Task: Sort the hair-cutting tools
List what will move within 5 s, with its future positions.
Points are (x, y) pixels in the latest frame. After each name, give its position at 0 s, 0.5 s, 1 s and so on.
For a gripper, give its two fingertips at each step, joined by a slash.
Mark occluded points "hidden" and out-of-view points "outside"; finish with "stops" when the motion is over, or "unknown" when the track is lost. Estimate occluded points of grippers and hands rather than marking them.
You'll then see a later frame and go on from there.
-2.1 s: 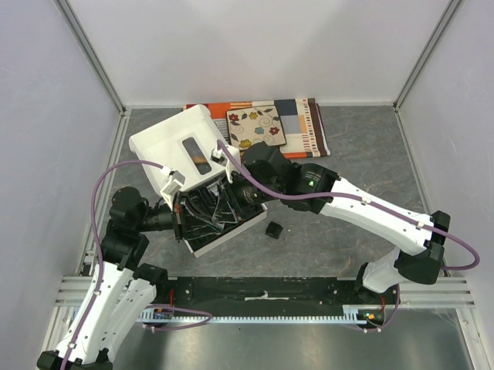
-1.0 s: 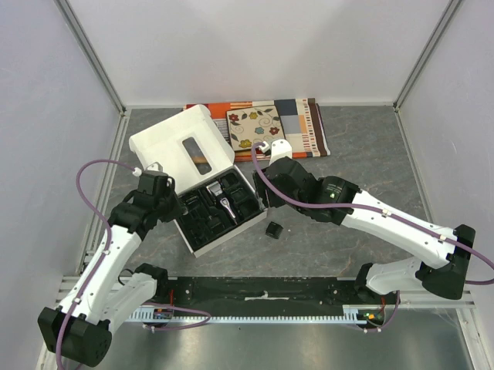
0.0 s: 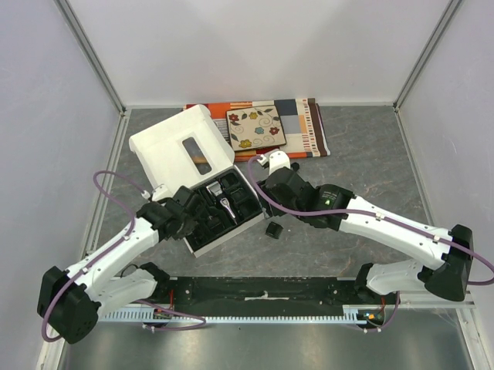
robot's left gripper: (187, 230)/(188, 229) (191, 234)/(192, 234) (193, 236)/(193, 235) (194, 237)/(195, 236) (194, 237)/(195, 236) (193, 237)/(196, 235) (192, 237)/(197, 234) (191, 238)/(197, 233) (193, 235)/(194, 235) (193, 234)/(193, 234) (196, 232)/(196, 232)

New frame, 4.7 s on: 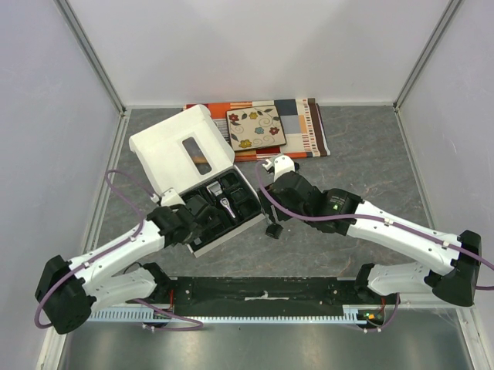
black charging cable: (287, 173) (287, 173) hidden (287, 173) (285, 174) (270, 177) (250, 182) (209, 199) hidden hidden hidden
robot's left gripper: (195, 232)/(195, 232) (195, 231)/(195, 231) (194, 216)/(200, 212) (197, 200)/(210, 198) (201, 198)/(215, 199) (204, 204)/(218, 205) (198, 203)/(211, 205) (190, 200)/(202, 201) (188, 204)/(200, 204) (186, 209)/(198, 210) (186, 209)/(198, 210)
robot's right gripper: (262, 210)/(283, 200) (262, 210)/(284, 200) (276, 186)/(303, 183) (279, 175)/(302, 179) (277, 169)/(295, 175) (287, 172)/(287, 172) (262, 169)/(262, 169) (218, 190)/(218, 190) (195, 201)/(195, 201) (185, 204)/(185, 204) (184, 201)/(191, 204)

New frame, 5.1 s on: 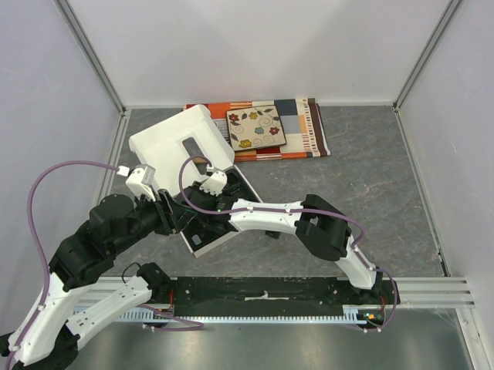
robot's left gripper: (186, 209)/(198, 210) (185, 209)/(196, 210) (185, 210)/(195, 210) (194, 212)/(194, 212) (187, 208)/(187, 208) (189, 205)/(189, 205) (181, 207)/(181, 207) (182, 219)/(182, 219) (184, 215)/(184, 215) (185, 200)/(185, 200) (193, 205)/(193, 205)
robot's right gripper: (183, 200)/(192, 204) (208, 199)/(217, 202) (241, 175)/(252, 176) (273, 203)/(286, 200) (276, 210)/(289, 206) (275, 211)/(288, 206) (271, 213)/(284, 208) (271, 214)/(284, 208) (270, 217)/(285, 211) (269, 229)/(290, 220) (269, 243)/(287, 227)

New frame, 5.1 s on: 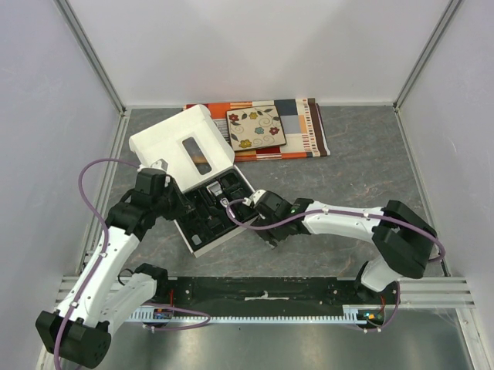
robot's left gripper: (194, 207)/(194, 207) (194, 211)/(194, 211) (195, 212)/(195, 212) (195, 212)/(195, 212) (195, 213)/(195, 213) (194, 213)/(194, 213) (194, 214)/(194, 214) (198, 214)/(198, 214) (203, 214)/(204, 214) stops
robot's right gripper: (270, 242)/(287, 226) (263, 240)/(276, 224) (267, 242)/(279, 228) (271, 241)/(280, 231) (259, 212)/(268, 200) (247, 200)/(250, 185) (248, 198)/(244, 183) (247, 204)/(240, 191) (241, 199)/(234, 187) stops

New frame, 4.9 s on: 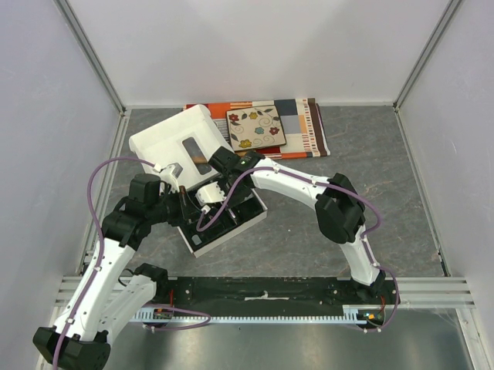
robot's left gripper: (203, 215)/(204, 215) (203, 215)/(204, 215) (203, 215)/(204, 215) (205, 213)/(206, 212) (205, 208)/(206, 208) (205, 208)/(206, 208) (205, 208)/(206, 208) (205, 208)/(206, 208) (205, 208)/(206, 208) (190, 208)/(191, 208) (163, 186)/(170, 182)
robot's right gripper: (242, 198)/(235, 184) (242, 199)/(235, 185) (238, 187)/(238, 169) (240, 173)/(244, 168) (229, 188)/(229, 188) (227, 180)/(227, 180) (229, 185)/(229, 185) (231, 189)/(231, 189) (235, 179)/(235, 179) (256, 175)/(269, 169) (244, 156)/(259, 150)

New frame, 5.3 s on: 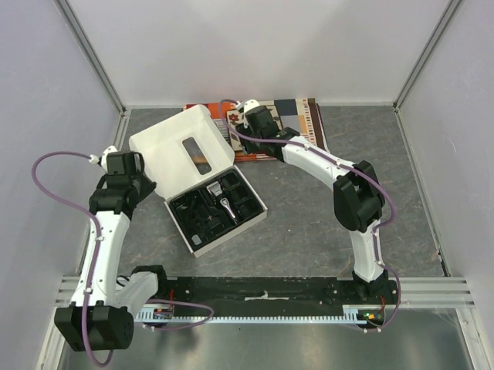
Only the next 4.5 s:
white hair clipper box with hinged lid: (198, 181) (198, 181) (198, 181) (198, 181) (198, 181) (198, 181) (205, 178) (211, 181) (215, 187) (220, 194)
black charging cable: (185, 207) (185, 207) (185, 207) (185, 207) (185, 207) (185, 207) (189, 202) (192, 199) (193, 198) (194, 196)
black comb guard: (230, 182) (230, 182) (230, 182) (230, 182) (230, 182) (230, 182) (237, 182) (241, 182) (244, 182) (246, 183)
robot's left gripper: (146, 189)/(151, 184) (145, 197)/(145, 197) (150, 202)/(150, 202) (158, 204)/(158, 204) (160, 194)/(160, 194) (163, 179)/(163, 179) (172, 172)/(172, 172) (177, 157)/(177, 157) (189, 158)/(189, 158) (169, 146)/(169, 146)
robot's right gripper: (243, 146)/(254, 142) (252, 137)/(252, 137) (264, 160)/(264, 160) (259, 172)/(259, 172) (266, 193)/(266, 193) (268, 203)/(268, 203) (266, 227)/(266, 227) (269, 231)/(269, 231) (288, 226)/(288, 226) (303, 201)/(303, 201)

